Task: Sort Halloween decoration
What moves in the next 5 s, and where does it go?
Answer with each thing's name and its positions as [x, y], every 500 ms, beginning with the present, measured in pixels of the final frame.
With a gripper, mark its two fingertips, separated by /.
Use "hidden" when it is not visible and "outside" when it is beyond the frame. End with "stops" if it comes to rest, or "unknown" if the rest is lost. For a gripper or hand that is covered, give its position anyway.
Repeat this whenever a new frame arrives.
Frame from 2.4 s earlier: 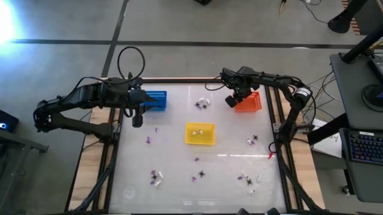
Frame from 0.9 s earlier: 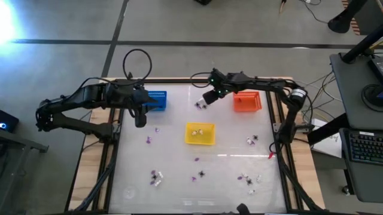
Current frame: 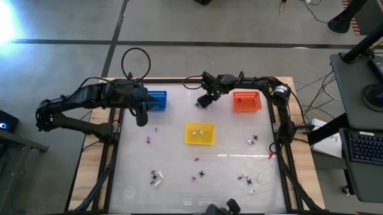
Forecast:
robot's left gripper: [159, 101]/[160, 104] [159, 101]/[160, 104] [159, 101]/[160, 104] [157, 102]/[158, 106] [157, 103]/[158, 106] [156, 104]/[157, 107] [156, 104]/[157, 109] stops
robot's right gripper: [207, 100]/[210, 99] [209, 100]/[210, 99] [211, 100]/[211, 100] [207, 110]/[207, 110] [203, 127]/[203, 127] [201, 133]/[202, 133] stops

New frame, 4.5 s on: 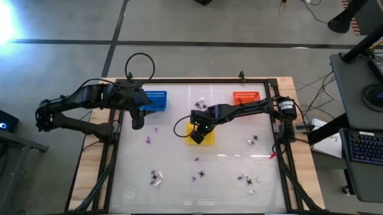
robot's left gripper: [155, 105]/[156, 111] [155, 105]/[156, 112] [155, 105]/[156, 112] [155, 105]/[156, 112] [155, 105]/[156, 112] [162, 117]/[161, 124] [169, 131]/[167, 138] [179, 141]/[178, 147] [188, 147]/[187, 153] [196, 156]/[194, 163] [198, 162]/[197, 168]
robot's right gripper: [200, 131]/[200, 131] [200, 131]/[201, 131] [198, 133]/[202, 129] [196, 132]/[200, 128] [191, 130]/[195, 126] [198, 138]/[201, 135] [206, 137]/[210, 133] [219, 132]/[223, 128] [230, 123]/[233, 118] [234, 116]/[237, 111] [234, 116]/[238, 111]

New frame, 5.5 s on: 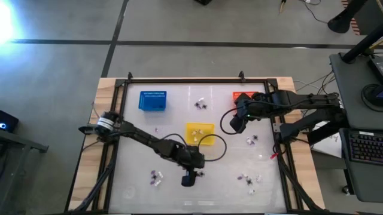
black toy spider: [202, 174] hidden hidden hidden hidden hidden hidden hidden hidden hidden [161, 100]
robot's left gripper: [201, 169]/[200, 175] [203, 170]/[202, 177] [202, 171]/[201, 178] [201, 173]/[201, 175] [200, 173]/[200, 173] [195, 159]/[195, 159] [183, 132]/[183, 132] [171, 106]/[171, 106] [161, 99]/[161, 99] [157, 99]/[157, 99] [155, 97]/[155, 97]

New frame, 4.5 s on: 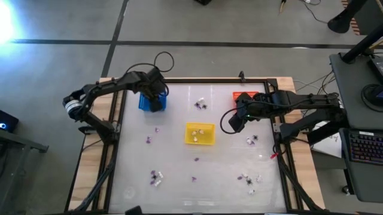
robot's left gripper: [157, 99]/[157, 99] [155, 97]/[155, 97] [154, 97]/[155, 99] [150, 100]/[151, 103] [150, 97]/[151, 100] stops
robot's right gripper: [234, 116]/[238, 112] [233, 116]/[238, 112] [232, 117]/[236, 113] [230, 117]/[234, 113] [235, 116]/[240, 113] [240, 125]/[247, 123] [236, 153]/[242, 149] [234, 176]/[241, 172] [235, 180]/[242, 177] stops

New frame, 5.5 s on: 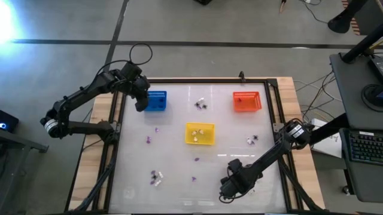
robot's left gripper: [149, 96]/[151, 100] [149, 96]/[151, 100] [149, 96]/[151, 100] [149, 96]/[151, 100] [149, 96]/[151, 100] [149, 96]/[151, 100] [147, 94]/[148, 97] [147, 93]/[148, 97] [147, 94]/[149, 97] [150, 95]/[151, 98] [159, 87]/[161, 90]
robot's right gripper: [239, 180]/[242, 179] [241, 179]/[242, 179] [238, 180]/[238, 180] [232, 171]/[233, 171] [230, 149]/[230, 149] [234, 121]/[235, 121] [241, 106]/[241, 106] [243, 99]/[243, 99] [243, 102]/[243, 102] [243, 103]/[243, 103] [241, 102]/[244, 100]

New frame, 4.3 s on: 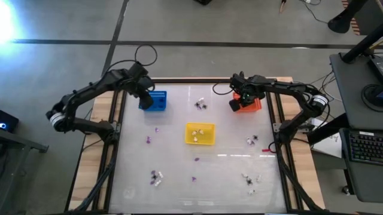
robot's left gripper: [149, 96]/[150, 99] [154, 91]/[155, 94] [169, 83]/[171, 87] [185, 86]/[185, 90] [193, 92]/[194, 96] [196, 94]/[197, 98] [197, 92]/[198, 97] [196, 95]/[198, 100] [199, 94]/[200, 98] [201, 98]/[201, 102] [200, 100]/[201, 102]
robot's right gripper: [244, 104]/[244, 104] [242, 102]/[244, 101] [237, 96]/[241, 95] [233, 85]/[236, 84] [232, 81]/[234, 79] stops

